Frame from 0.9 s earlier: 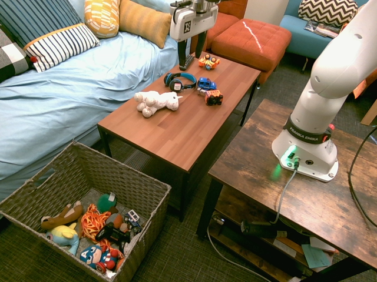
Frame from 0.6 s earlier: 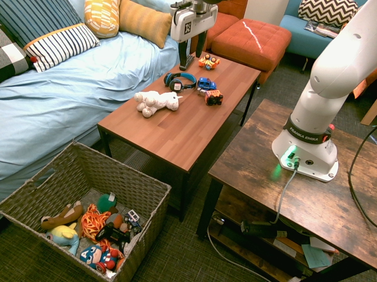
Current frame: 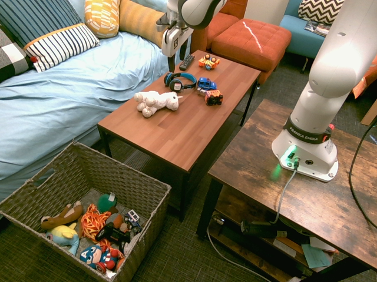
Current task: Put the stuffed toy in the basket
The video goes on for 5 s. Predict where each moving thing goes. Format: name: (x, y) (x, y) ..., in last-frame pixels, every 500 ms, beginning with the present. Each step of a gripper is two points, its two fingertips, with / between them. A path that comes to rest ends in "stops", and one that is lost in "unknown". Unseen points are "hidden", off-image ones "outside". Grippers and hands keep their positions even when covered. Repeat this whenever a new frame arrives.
white stuffed unicorn: (157, 102) (157, 102) (157, 102) (157, 102) (156, 101) (156, 102) (158, 101) (159, 99) (139, 97) (120, 96) (103, 126)
gripper: (181, 60)/(172, 71) (171, 68)/(165, 79) (169, 83)/(167, 95) (165, 92)/(163, 105) (164, 96)/(161, 108) (164, 100)/(162, 108) (166, 103)/(165, 108) (167, 99)/(166, 101) (158, 85)/(157, 88) (131, 96)/(130, 99) (103, 129)/(101, 133)

